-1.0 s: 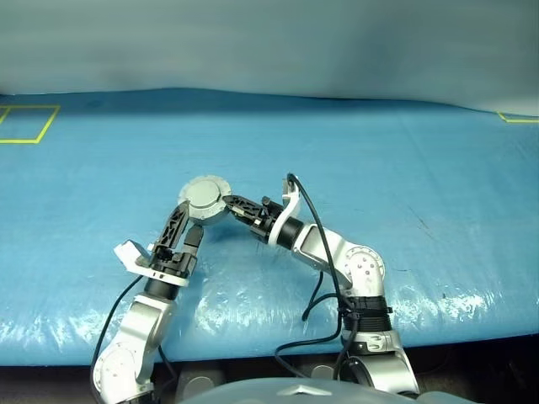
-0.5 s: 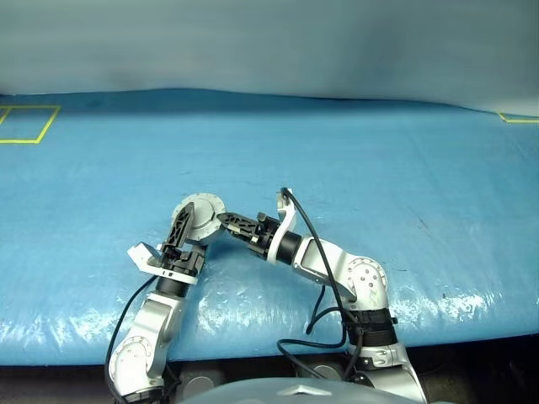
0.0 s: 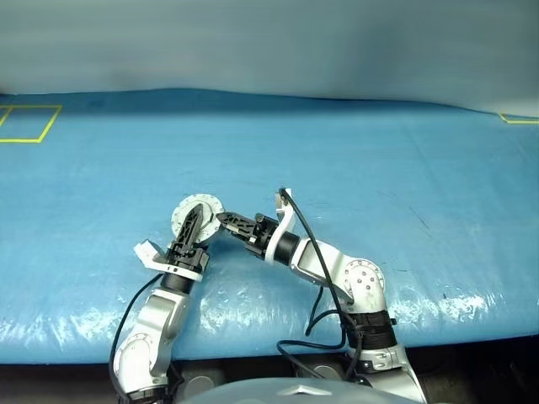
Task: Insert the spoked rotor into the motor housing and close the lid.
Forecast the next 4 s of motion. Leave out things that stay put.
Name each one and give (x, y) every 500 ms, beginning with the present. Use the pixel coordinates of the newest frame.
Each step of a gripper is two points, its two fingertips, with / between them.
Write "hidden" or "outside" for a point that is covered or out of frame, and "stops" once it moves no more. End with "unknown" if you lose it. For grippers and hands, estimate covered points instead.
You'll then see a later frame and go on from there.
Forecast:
round gray motor housing with lid: (198, 220) (200, 188) (202, 159) (202, 160) (200, 163) (202, 166) stops
left gripper: (200, 204)/(202, 221) (203, 174)/(204, 190) (206, 146)/(206, 161) (207, 146)/(206, 161) (200, 155)/(209, 173) (189, 186)/(212, 202) (187, 213)/(220, 230) (196, 220)/(228, 239) (202, 224)/(232, 244)
right gripper: (216, 216)/(221, 227) (235, 226)/(254, 223) (253, 232)/(284, 215) (253, 236)/(284, 217) (257, 240)/(287, 222) (266, 243)/(297, 224) (280, 251)/(312, 232) stops

